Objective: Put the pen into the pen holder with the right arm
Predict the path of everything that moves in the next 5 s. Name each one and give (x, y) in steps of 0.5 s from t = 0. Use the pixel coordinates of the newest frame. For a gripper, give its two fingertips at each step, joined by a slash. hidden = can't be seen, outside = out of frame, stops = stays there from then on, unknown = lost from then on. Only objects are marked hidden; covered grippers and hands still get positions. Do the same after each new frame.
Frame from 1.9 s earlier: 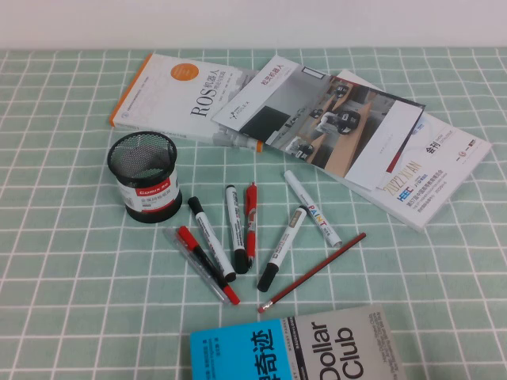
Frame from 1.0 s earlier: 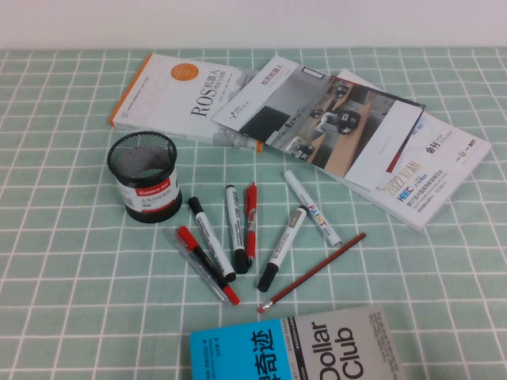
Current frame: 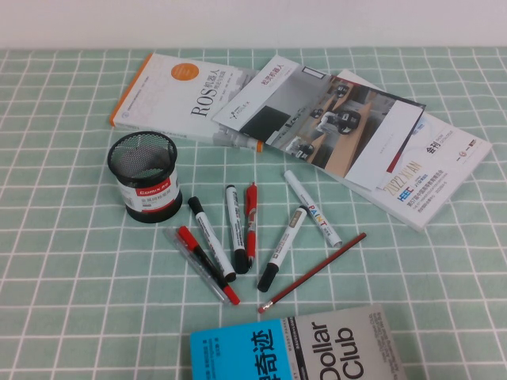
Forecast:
white paint marker: (313, 209) (313, 209) (313, 209) (313, 209) (313, 209) (313, 209) (310, 210) (313, 209) (308, 190) (233, 122) (182, 102)
white marker with black cap: (282, 249) (282, 249) (282, 249) (282, 249) (282, 249) (282, 249) (279, 252) (286, 258) stops
robot's right gripper: outside (476, 199)/(476, 199) (384, 174)/(384, 174) (296, 186)/(315, 177) (299, 213)/(317, 204) (304, 210)/(322, 201) (291, 205)/(309, 198) (301, 209)/(315, 203) (315, 179)/(323, 175) (213, 123)/(222, 118) (157, 76)/(168, 72)

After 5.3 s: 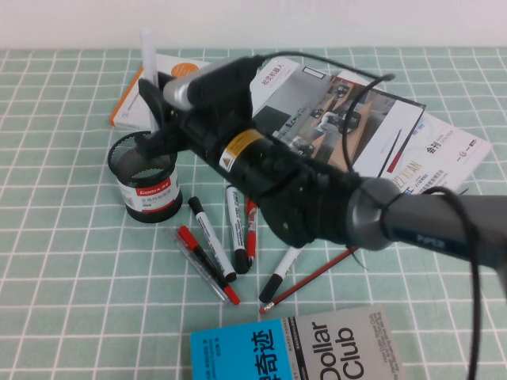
white paint marker: (152, 89) hidden hidden (131, 164) stops
robot's right gripper: (146, 85)/(156, 81) (141, 118)/(150, 113) (136, 127)/(157, 115) (172, 76)/(174, 75) (340, 159)/(340, 159) (437, 246)/(438, 246) outside outside outside outside outside

